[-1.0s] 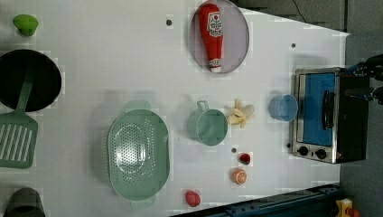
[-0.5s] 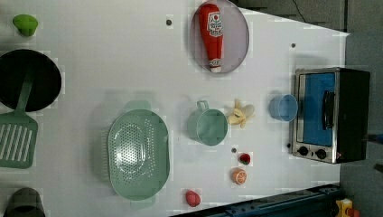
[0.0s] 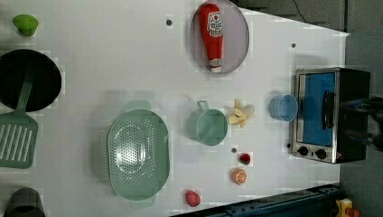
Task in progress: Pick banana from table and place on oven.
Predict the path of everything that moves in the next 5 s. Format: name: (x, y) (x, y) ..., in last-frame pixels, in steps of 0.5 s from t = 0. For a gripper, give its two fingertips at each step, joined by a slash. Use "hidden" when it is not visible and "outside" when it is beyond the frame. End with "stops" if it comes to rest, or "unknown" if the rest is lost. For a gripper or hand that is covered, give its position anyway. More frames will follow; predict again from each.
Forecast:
peeled toy banana: (241, 114) (241, 114) (241, 114) (241, 114) (243, 112) (254, 104) hidden hidden hidden (364, 119) (363, 121)
robot gripper: (340, 105)/(345, 133) (264, 120)/(278, 141) (252, 119)/(264, 135) (240, 117)/(251, 130) (232, 114)/(241, 123) (244, 106)/(253, 115) outside outside outside (357, 113)/(366, 128) (360, 100)/(373, 116)

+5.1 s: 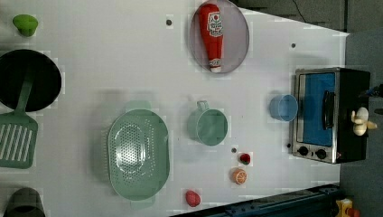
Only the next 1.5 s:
robot gripper: (361, 95)/(375, 111) (359, 102)/(373, 122) (356, 109)/(370, 132) (354, 114)/(367, 141)

